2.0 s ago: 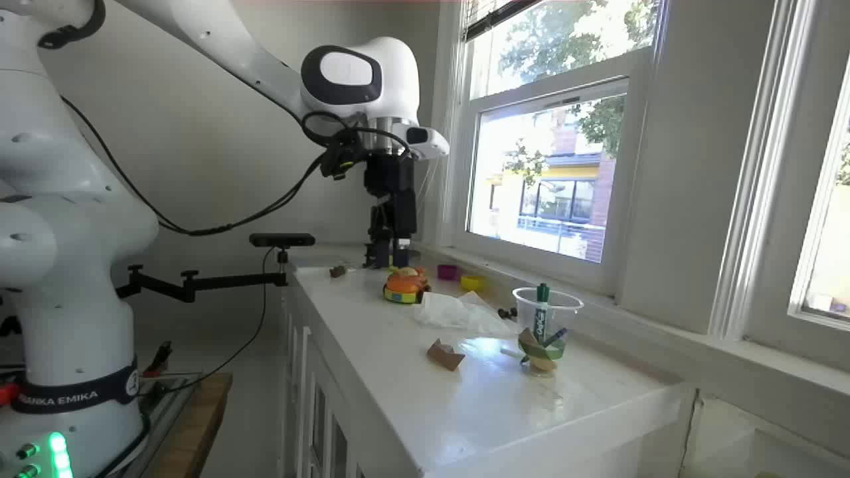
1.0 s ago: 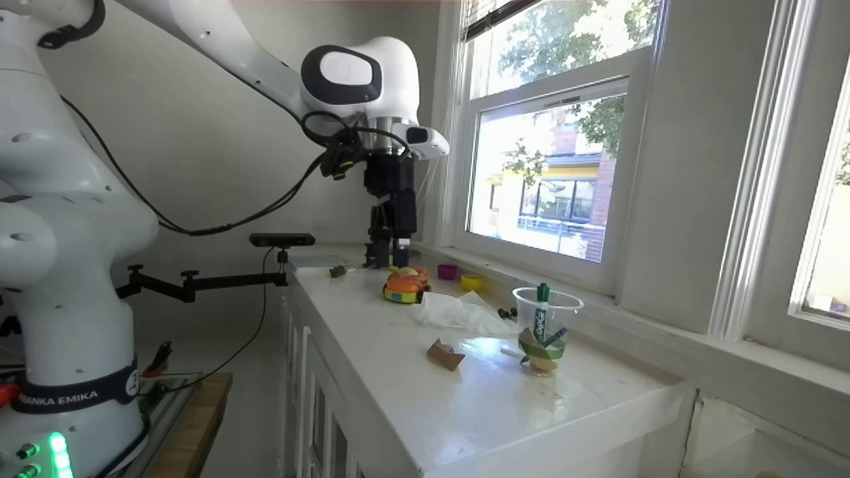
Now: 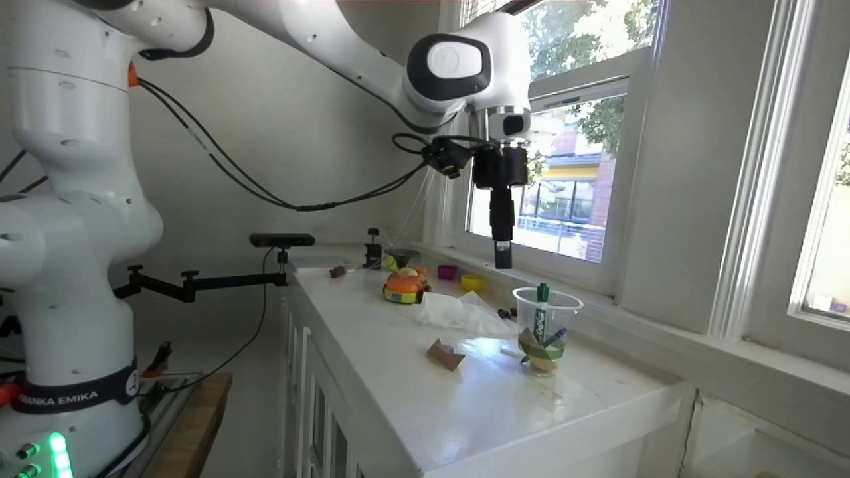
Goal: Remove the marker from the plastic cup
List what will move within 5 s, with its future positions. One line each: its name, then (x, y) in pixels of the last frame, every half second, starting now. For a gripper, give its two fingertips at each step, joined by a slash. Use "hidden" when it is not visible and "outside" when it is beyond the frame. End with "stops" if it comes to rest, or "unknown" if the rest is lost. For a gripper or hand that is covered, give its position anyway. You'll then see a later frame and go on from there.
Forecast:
gripper: (503, 268)/(504, 262) (545, 275)/(549, 267) (557, 287)/(563, 280) (555, 282)/(562, 276) (552, 282)/(560, 277) (543, 286)/(551, 282) (530, 292)/(540, 288) stops

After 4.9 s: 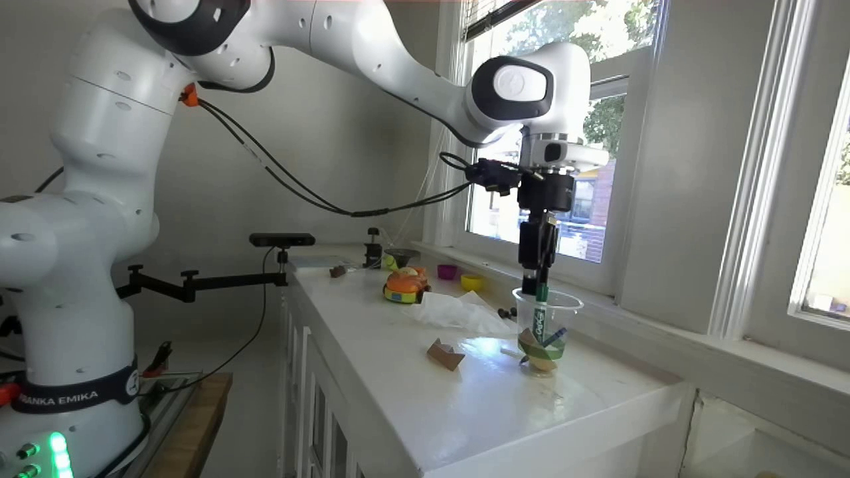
green Expo marker: (539, 320) (541, 321) (543, 324) (545, 325) (543, 325) (541, 325) (541, 324) (542, 323) (542, 322) (542, 322) (544, 301)
gripper: (530, 295)/(538, 292) (535, 293)/(544, 290) (543, 293)/(550, 290) (548, 296)/(551, 294) (547, 295)/(550, 294) (541, 303)/(545, 302) (538, 303)/(547, 300) (542, 298)/(550, 296) (549, 292)/(555, 290) (551, 292)/(553, 291) (552, 283)/(555, 283)

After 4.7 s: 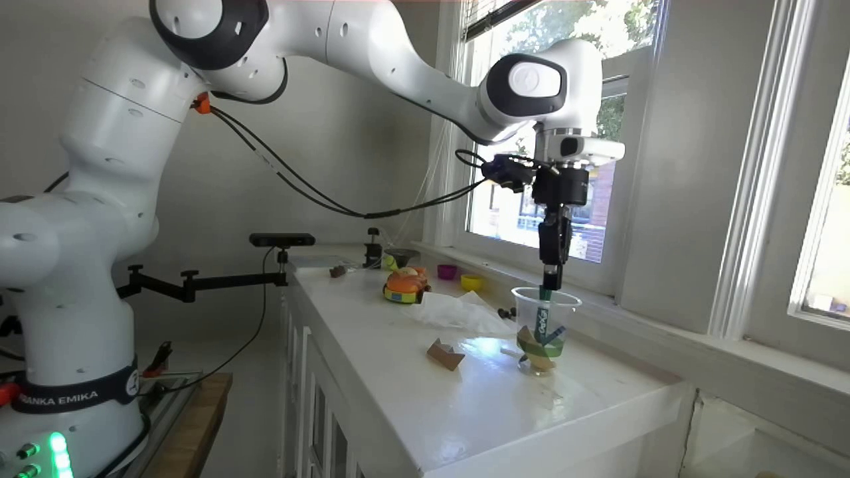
green Expo marker: (542, 321) (546, 283) (549, 245) (532, 248) (511, 256) (488, 262) (457, 259) (431, 261) (416, 272) (409, 282) (407, 294)
gripper: (551, 290)/(553, 290) (553, 270)/(555, 270) (555, 221)/(557, 221) (540, 171)/(542, 170) (539, 216)/(545, 214) (505, 235)/(513, 234) (472, 236)/(479, 235) (453, 249)/(459, 248) (436, 265)/(441, 263) (431, 273)/(435, 271) (430, 284)/(434, 283)

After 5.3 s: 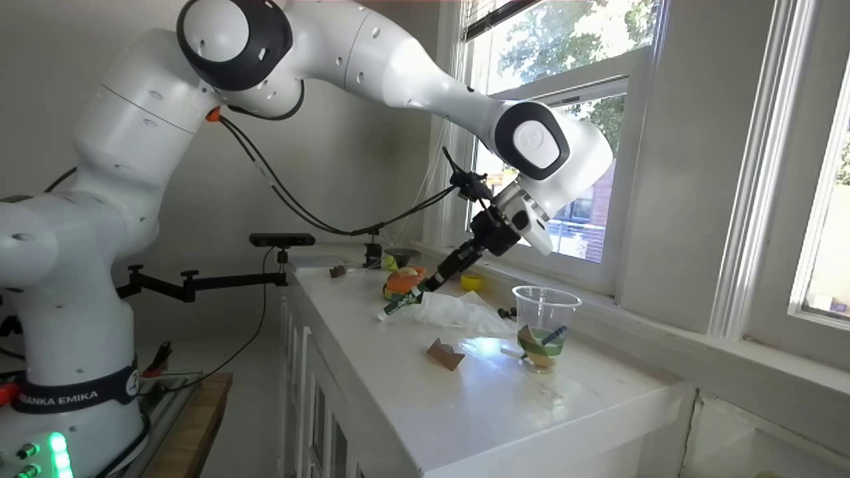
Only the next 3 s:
green Expo marker: (404, 300) (403, 303) (402, 307) (401, 311) (402, 319) stops
gripper: (428, 290)/(431, 288) (424, 297)/(427, 296) (426, 307)/(429, 305) (429, 311)/(432, 310) (436, 314)/(442, 310) (456, 279)/(459, 276) (437, 228)/(434, 223)

